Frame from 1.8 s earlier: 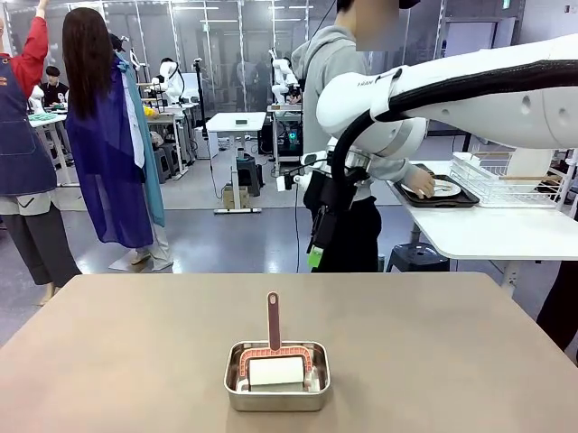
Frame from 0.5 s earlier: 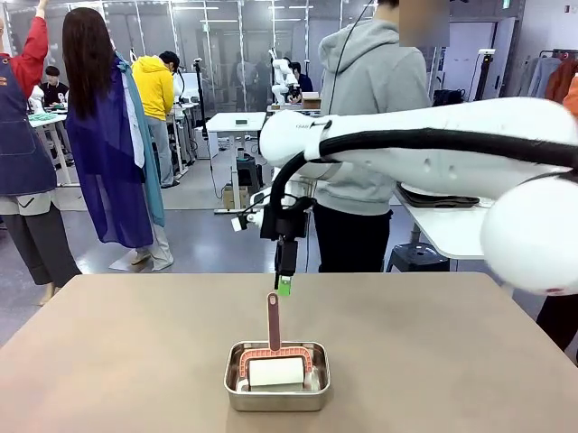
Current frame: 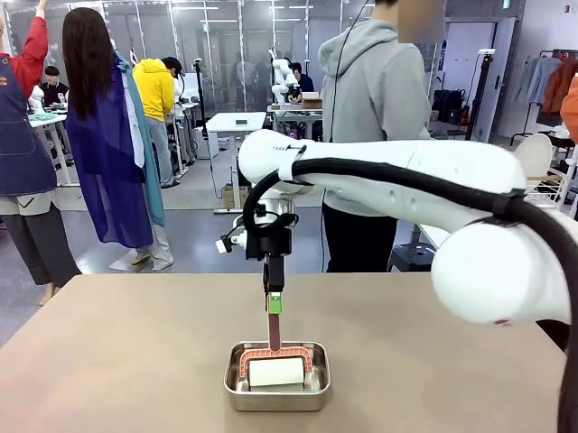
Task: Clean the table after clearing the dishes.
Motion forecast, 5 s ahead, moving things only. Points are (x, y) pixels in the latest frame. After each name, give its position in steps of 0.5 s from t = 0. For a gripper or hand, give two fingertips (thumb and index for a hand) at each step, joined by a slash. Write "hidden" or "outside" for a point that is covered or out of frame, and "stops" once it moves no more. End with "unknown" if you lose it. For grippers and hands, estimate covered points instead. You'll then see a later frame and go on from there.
pink lint roller: (275, 352) (275, 352) (275, 353) (275, 351) (283, 293) (297, 239) (335, 265) (366, 306) (361, 301) (350, 309) (342, 313)
dark dish cloth: hidden (430, 151) (421, 140) (423, 144) hidden hidden hidden hidden (418, 166) (424, 160) (425, 147)
small utensil: hidden (433, 144) (426, 134) (427, 134) hidden hidden (479, 159) (479, 159) hidden hidden hidden
small utensil: hidden hidden hidden hidden hidden (431, 185) (431, 185) (431, 185) (428, 168) (428, 151) (429, 140)
human hand on the left: outside (426, 143)/(428, 148) (424, 135)/(427, 140) (421, 135)/(424, 139) outside outside outside (420, 184)/(426, 186) (426, 167)/(427, 174) (424, 152)/(425, 158) (423, 143)/(425, 148)
human hand on the right: outside (433, 147)/(443, 151) (424, 135)/(432, 141) (428, 138)/(438, 142) outside outside outside outside outside (433, 150)/(443, 160) (428, 139)/(442, 148)
robot's right gripper: (271, 310)/(273, 312) (279, 326)/(280, 326) (278, 322)/(278, 322) (278, 323)/(278, 323) (288, 281)/(286, 281) (313, 209)/(308, 205) (358, 247)/(354, 240) (407, 309)/(406, 302) (383, 283)/(381, 276) (372, 292)/(368, 287) (366, 300)/(361, 294)

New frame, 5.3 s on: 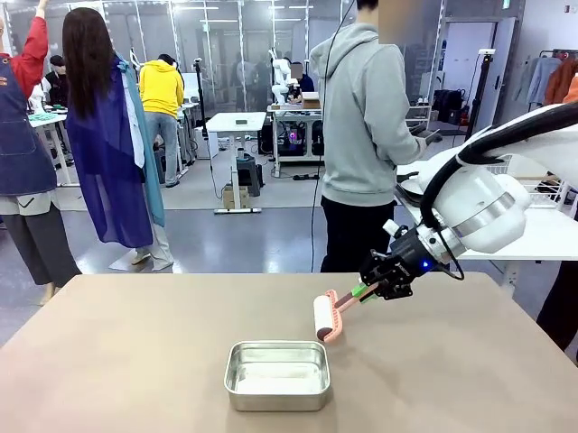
pink lint roller: (338, 312) (358, 316) (393, 317) (432, 317) (453, 317) (470, 317) (486, 316) (499, 309) (511, 302) stops
white plate: (431, 188) (431, 188) (431, 188) (431, 188) (430, 184) (429, 180) (428, 176) (429, 169) (429, 163) (432, 158) (433, 152)
dark dish cloth: (424, 138) (422, 149) (415, 152) (405, 154) (410, 156) (417, 158) (425, 159) (434, 155) (443, 151) (444, 150) (445, 141)
small utensil: (430, 135) hidden hidden (468, 151) (469, 153) (470, 157) stops
human hand on the left: (424, 140)/(426, 145) (416, 143)/(418, 148) (437, 141)/(439, 147) (466, 137)/(467, 144) (461, 148)/(465, 155) (449, 162)/(457, 168) (438, 172)/(448, 178) (434, 160)/(437, 169) (431, 148)/(427, 161) (430, 145)/(425, 158) (435, 138)/(428, 152)
human hand on the right: (423, 128)/(440, 137) (426, 142)/(438, 146) (418, 147)/(428, 150) (408, 150)/(417, 154) (411, 151)/(420, 157) (419, 151)/(426, 161) (426, 151)/(434, 164) (433, 148)/(445, 160) (441, 146)/(457, 157) (442, 144)/(460, 154) (443, 133)/(462, 143)
robot's right gripper: (360, 299)/(354, 293) (372, 303)/(366, 297) (420, 302)/(413, 297) (456, 302)/(448, 297) (501, 303)/(492, 298) (501, 301)/(492, 296) (515, 300)/(506, 296) (531, 287)/(521, 283) (536, 279)/(526, 275) stops

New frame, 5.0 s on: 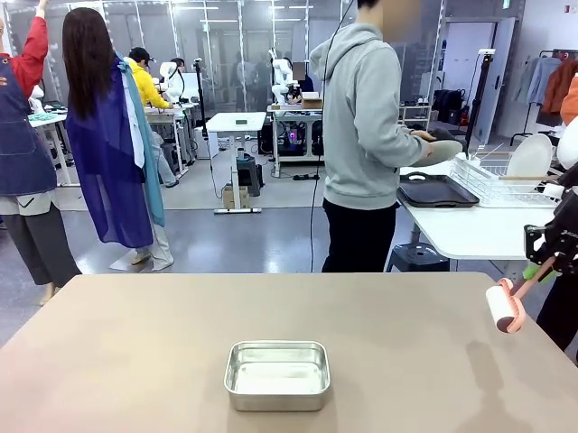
pink lint roller: (513, 299) (474, 278) (350, 257) (297, 289) (297, 296) (295, 326) (292, 336) (287, 339) (282, 341) stops
white plate: (433, 152) (481, 141) (524, 159) (518, 163) stops
dark dish cloth: (445, 141) (424, 155) hidden hidden hidden (414, 170) (414, 170) hidden hidden hidden hidden
human hand on the left: (435, 138)/(428, 152) (495, 124)/(491, 136) (536, 133)/(533, 143) (531, 146)/(524, 160) (461, 186)/(458, 197) (353, 224)/(358, 230) (387, 219)/(391, 224) (323, 222)/(323, 228) (259, 225)/(256, 233) (221, 242)/(219, 250) (225, 262)/(221, 269)
human hand on the right: (443, 133)/(462, 143) outside outside outside outside outside outside outside (341, 225)/(343, 231) (327, 238)/(329, 246) (331, 261)/(335, 268)
robot's right gripper: (536, 280)/(526, 276) (504, 252)/(494, 250) (361, 236)/(353, 239) (303, 257)/(297, 263) (301, 265)/(297, 270) (299, 299)/(300, 306) (293, 310)/(293, 315) (282, 310)/(282, 315) (283, 314)/(283, 319) (286, 308)/(285, 319) (288, 296)/(286, 311)

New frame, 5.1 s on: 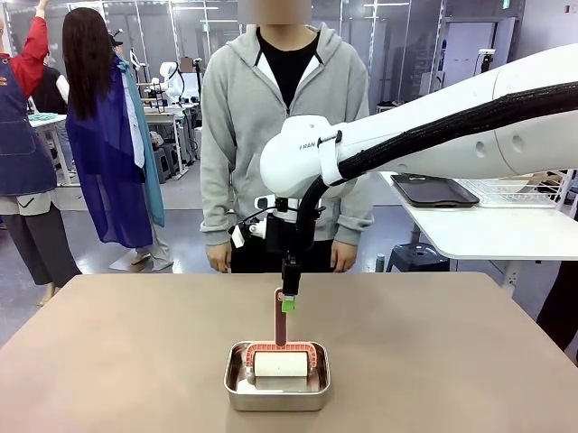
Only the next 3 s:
human hand on the left: (228, 266)/(223, 272) (238, 266)/(234, 274) (212, 266)/(208, 274) (215, 266)/(210, 274) (224, 266)/(220, 273) stops
human hand on the right: (333, 265)/(337, 272) (337, 267)/(341, 274) (316, 265)/(320, 272) (312, 266)/(317, 273) (321, 268)/(326, 275) stops
robot's right gripper: (288, 294)/(286, 310) (290, 291)/(288, 309) (290, 291)/(288, 309) (290, 291)/(288, 309) (348, 271)/(339, 273) (450, 271)/(453, 251) (569, 298)/outside

